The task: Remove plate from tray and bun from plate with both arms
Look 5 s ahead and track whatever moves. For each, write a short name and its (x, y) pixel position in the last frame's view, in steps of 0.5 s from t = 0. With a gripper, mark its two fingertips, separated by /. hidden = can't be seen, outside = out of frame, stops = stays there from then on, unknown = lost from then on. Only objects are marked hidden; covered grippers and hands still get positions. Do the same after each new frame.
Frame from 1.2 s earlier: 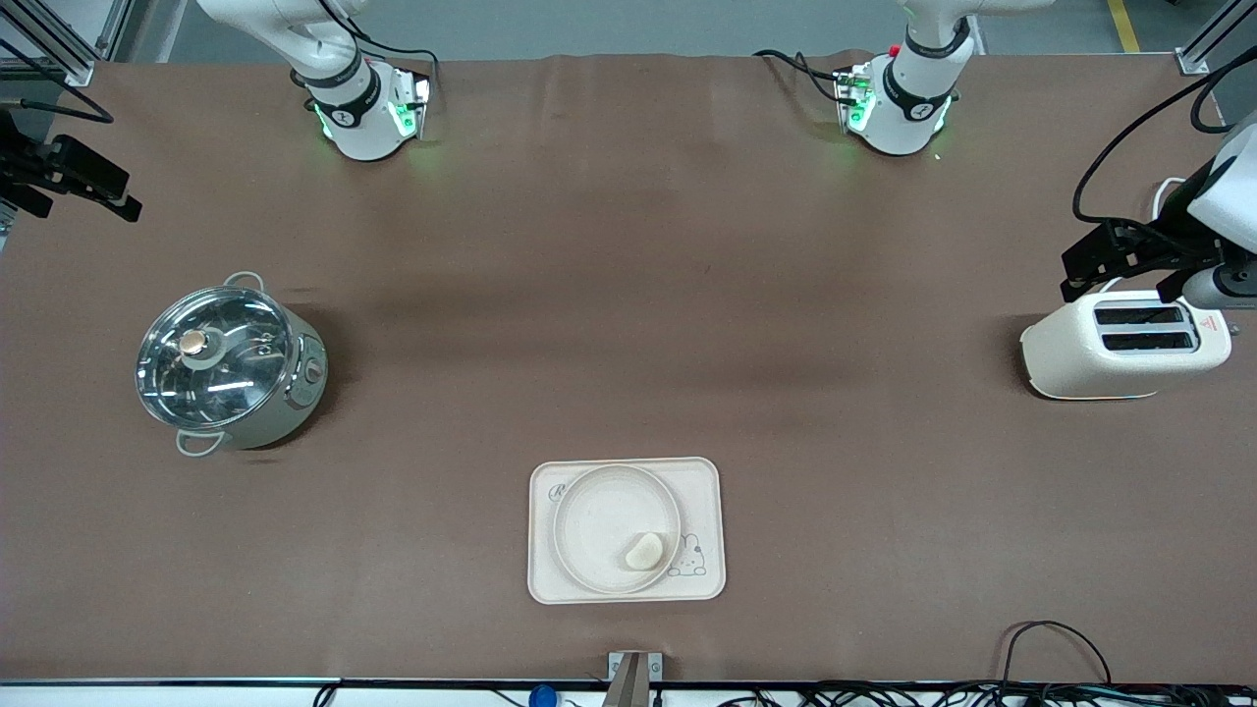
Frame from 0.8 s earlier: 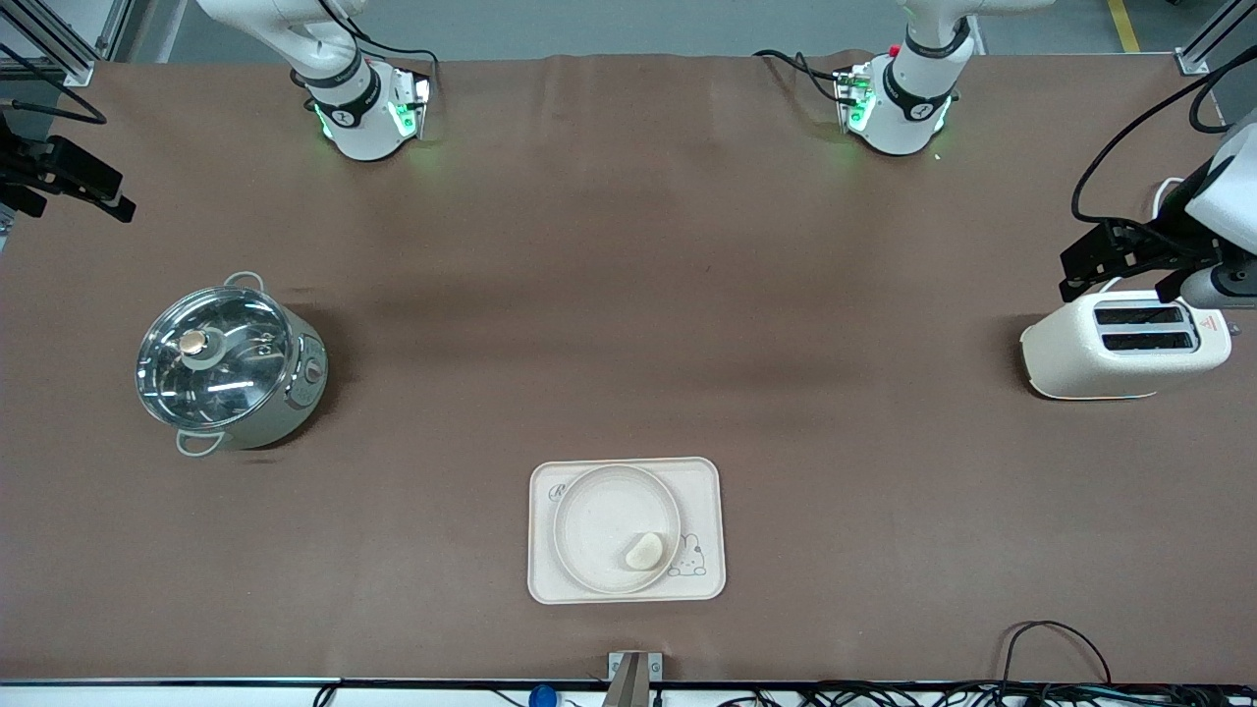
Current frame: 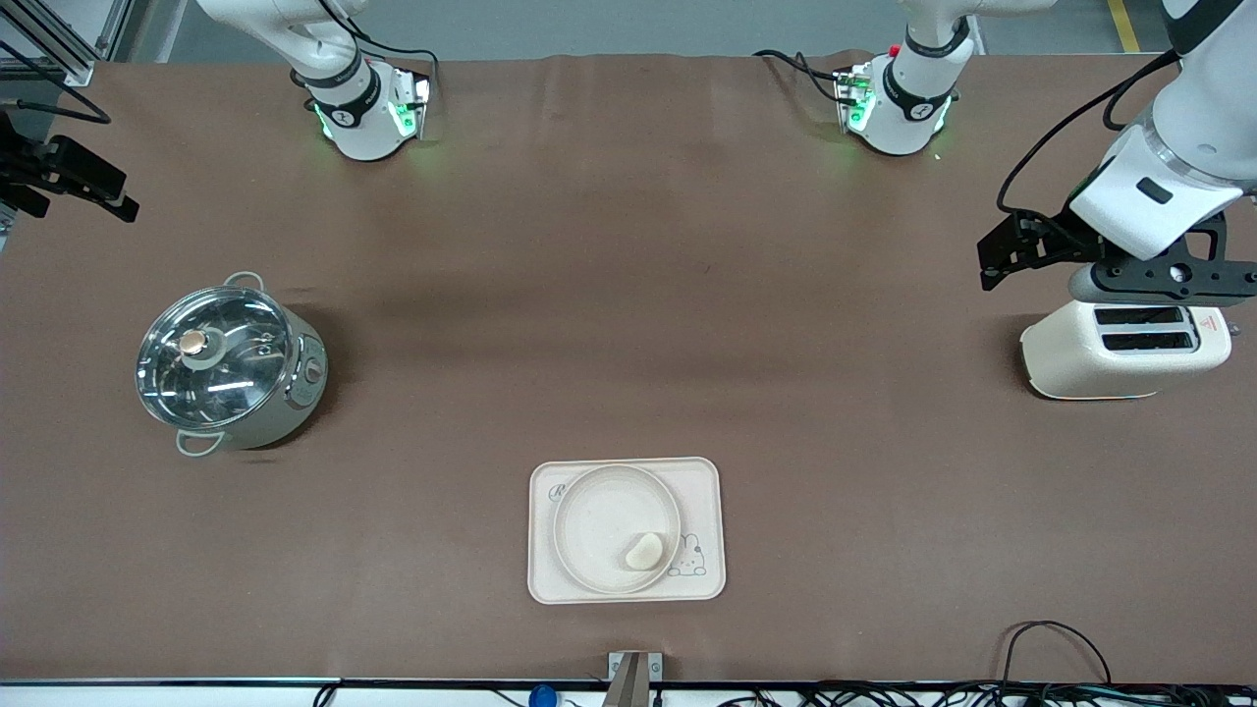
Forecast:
round cream plate: (617, 528) (617, 528) (617, 528) (617, 528) (617, 528) (617, 528) (617, 528) (617, 528) (617, 528) (618, 535) (628, 473)
small pale bun: (644, 552) (644, 552) (644, 552) (644, 552) (644, 552) (644, 552) (644, 552) (644, 552) (644, 552) (629, 560) (631, 499)
robot's left gripper: (987, 284)/(1073, 287) (1001, 286)/(1086, 289) (1006, 285)/(1093, 292) (1068, 293)/(1154, 295) stops
robot's right gripper: (49, 210)/(133, 214) (63, 238)/(144, 241) (169, 309)/(239, 305) (305, 392)/(365, 388) (413, 442)/(468, 445) (496, 493)/(545, 501) (532, 512)/(579, 519) (537, 518)/(575, 522) (548, 525)/(567, 527) (556, 533)/(558, 533) (573, 491)/(575, 491)

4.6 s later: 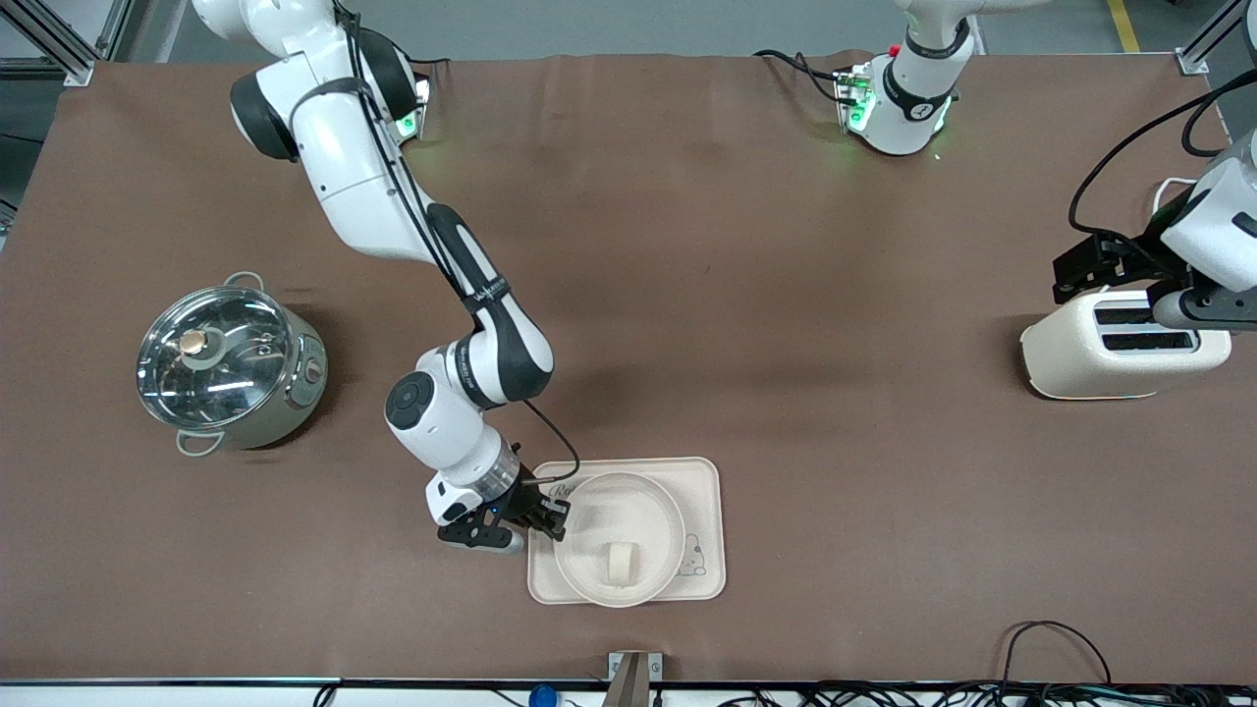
round cream plate: (619, 538) (631, 453) (641, 380) (642, 364) stops
small pale bun: (621, 564) (634, 478) (645, 406) (647, 389) (648, 391) hidden hidden hidden hidden hidden hidden
robot's left gripper: (1060, 297)/(1146, 299) (1060, 297)/(1147, 299) (1060, 297)/(1147, 299) (926, 298)/(1007, 301) (750, 373)/(815, 365) (658, 399)/(712, 384) (615, 390)/(664, 373) (623, 390)/(660, 378) (639, 388)/(644, 386) (774, 421)/(778, 420) (846, 431)/(854, 431)
robot's right gripper: (557, 537)/(559, 537) (579, 465)/(581, 465) (582, 385)/(585, 384) (578, 374)/(594, 372) (555, 369)/(603, 363) (466, 357)/(521, 352) (334, 317)/(400, 314) (169, 262)/(243, 258) (60, 197)/(140, 197) (75, 197)/(156, 195) (84, 197)/(166, 194)

